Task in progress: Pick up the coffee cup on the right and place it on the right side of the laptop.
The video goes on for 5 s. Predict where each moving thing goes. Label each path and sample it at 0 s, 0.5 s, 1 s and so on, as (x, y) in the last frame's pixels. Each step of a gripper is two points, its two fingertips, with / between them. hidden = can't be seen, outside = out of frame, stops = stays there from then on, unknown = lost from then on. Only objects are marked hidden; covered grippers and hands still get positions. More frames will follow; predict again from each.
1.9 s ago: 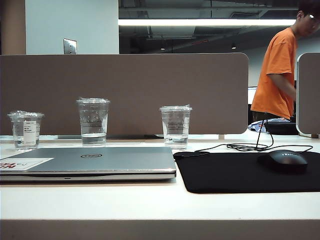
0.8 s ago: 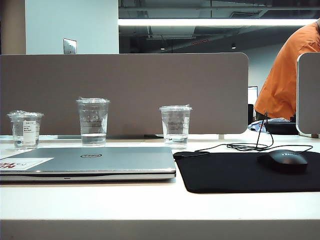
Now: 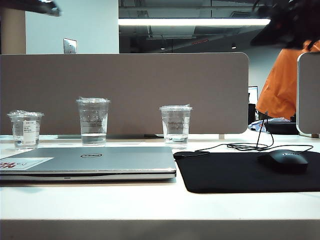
clear plastic cup with lid: (176, 127) (176, 127) (176, 127) (176, 127) (174, 126) (173, 126) (171, 126) (167, 126) (165, 125) (165, 123) (167, 113)
robot's left gripper: (46, 9)/(46, 9) (68, 15)/(68, 15) (70, 12)/(70, 12) (71, 11)/(71, 11) stops
robot's right gripper: (255, 43)/(255, 43) (204, 96)/(229, 101) (190, 103)/(212, 107) (178, 118)/(198, 117) (170, 122)/(189, 122) (168, 129)/(187, 129) (164, 133)/(183, 132) (156, 132)/(175, 131) (154, 136)/(174, 134) (158, 135)/(171, 135) (161, 123)/(171, 123)

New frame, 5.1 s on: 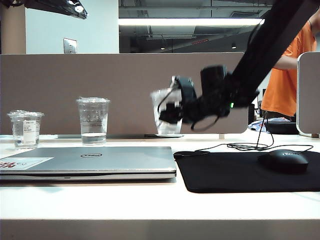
clear plastic cup with lid: (167, 112) (175, 86) (183, 65) (195, 63) (206, 80) (216, 97) (214, 123) (214, 132) stops
robot's right gripper: (162, 118)/(171, 118) (173, 87)/(183, 88) (177, 73)/(187, 75) (192, 64)/(203, 65) (202, 90)/(213, 91) (204, 110)/(216, 112) (202, 137)/(214, 138) (199, 141)/(216, 142) (200, 144)/(228, 146) (227, 122)/(246, 124) (263, 66)/(263, 66)

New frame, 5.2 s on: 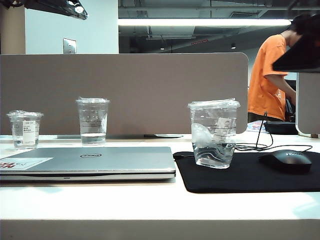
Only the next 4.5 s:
robot's left gripper: (73, 12)/(73, 12) (72, 12)/(72, 12) (72, 12)/(72, 12) (72, 12)/(72, 12) (72, 12)/(72, 12) (72, 12)/(72, 12) outside outside stops
robot's right gripper: (278, 63)/(279, 64) outside outside outside outside stops

